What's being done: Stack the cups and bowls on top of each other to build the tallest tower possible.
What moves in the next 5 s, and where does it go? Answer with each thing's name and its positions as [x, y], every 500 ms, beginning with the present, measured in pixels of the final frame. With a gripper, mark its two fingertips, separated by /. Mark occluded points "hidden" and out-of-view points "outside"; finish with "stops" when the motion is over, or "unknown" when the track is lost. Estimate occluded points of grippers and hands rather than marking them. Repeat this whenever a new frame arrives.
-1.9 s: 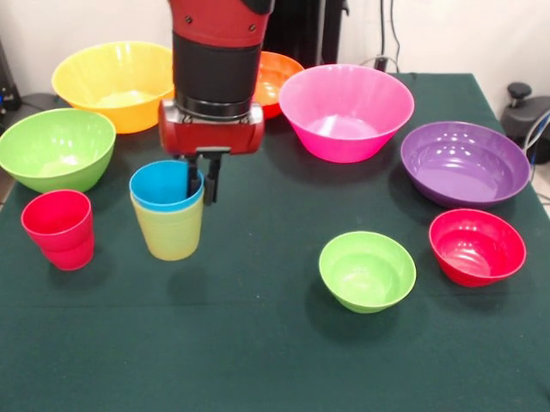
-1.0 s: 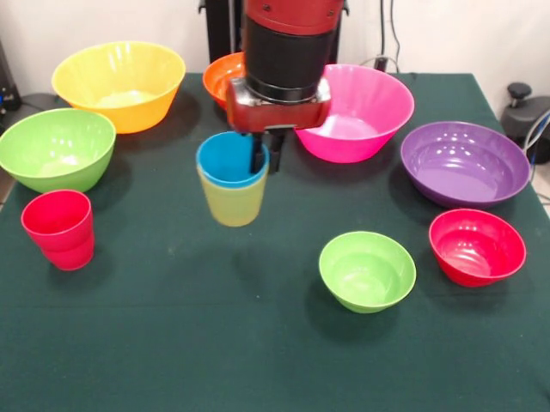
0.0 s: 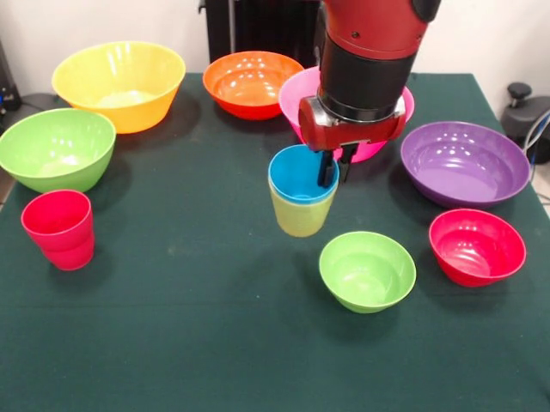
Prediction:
blue cup: [302, 185] [288, 174] [290, 166] [312, 167] [329, 176] [334, 201] [337, 213] [343, 214] [350, 221] [354, 238] [355, 248]
pale yellow cup: [302, 196] [287, 184] [290, 176] [311, 177] [328, 187] [334, 211] [337, 222] [343, 224] [350, 231] [355, 249] [356, 260]
small green bowl: [367, 272] [367, 272] [367, 272] [367, 272] [367, 272] [363, 270] [356, 265] [358, 268] [362, 272] [365, 275] [363, 280]
gripper: [335, 184]/[335, 184] [320, 173]/[320, 173] [325, 167]/[325, 167] [348, 166]/[348, 166] [365, 173]/[365, 173] [370, 202]/[370, 202] [370, 214]/[370, 214] [379, 214]/[379, 214] [386, 222]/[386, 222] [393, 240]/[393, 240] [395, 251]/[395, 251]

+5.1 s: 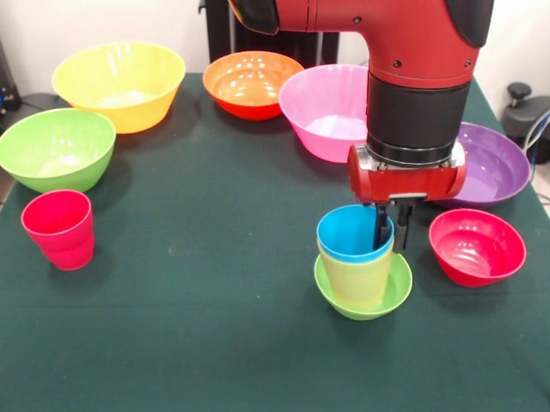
blue cup: [355, 250] [355, 238] [353, 231] [346, 233] [323, 229] [303, 223] [296, 221] [289, 219] [290, 216] [300, 211] [298, 212]
pale yellow cup: [356, 262] [355, 249] [353, 242] [346, 245] [323, 240] [303, 235] [296, 232] [289, 230] [290, 227] [299, 221] [297, 223]
small green bowl: [363, 281] [361, 278] [354, 254] [355, 258] [334, 262] [312, 258] [305, 254] [297, 251] [294, 249] [294, 242] [294, 242]
gripper: [394, 250]/[394, 250] [391, 238]/[391, 238] [387, 231]/[387, 231] [384, 235]/[384, 235] [357, 230]/[357, 230] [337, 225]/[337, 225] [330, 223]/[330, 223] [320, 222]/[320, 222] [324, 219]/[324, 219] [332, 213]/[332, 213] [331, 216]/[331, 216]

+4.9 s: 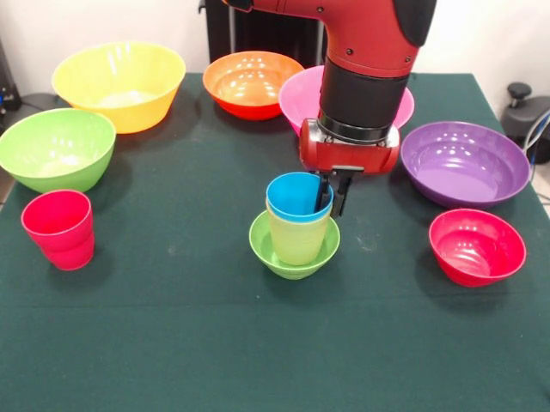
blue cup: [299, 212] [294, 208] [293, 196] [293, 194] [293, 194] [293, 194] [295, 195] [291, 205] [288, 211] stops
pale yellow cup: [298, 223] [294, 219] [292, 206] [292, 204] [292, 204] [292, 204] [294, 206] [290, 215] [288, 221] stops
small green bowl: [294, 242] [293, 240] [290, 230] [290, 226] [290, 226] [290, 226] [290, 226] [290, 226] [288, 232] stops
gripper: [332, 215]/[332, 215] [327, 213]/[327, 213] [324, 200]/[324, 200] [324, 197]/[324, 197] [324, 198]/[324, 198] [324, 198]/[324, 198] [327, 199]/[327, 199] [323, 207]/[323, 207] [321, 215]/[321, 215] stops

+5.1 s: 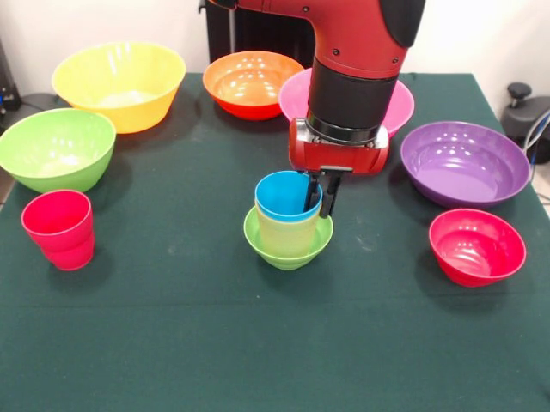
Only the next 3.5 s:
gripper: [321, 215]/[321, 215] [321, 215]/[321, 215] [338, 216]/[304, 214] [338, 216]/[304, 214] [339, 214]/[305, 212] [343, 199]/[307, 196] [353, 184]/[314, 181] [379, 183]/[337, 182]

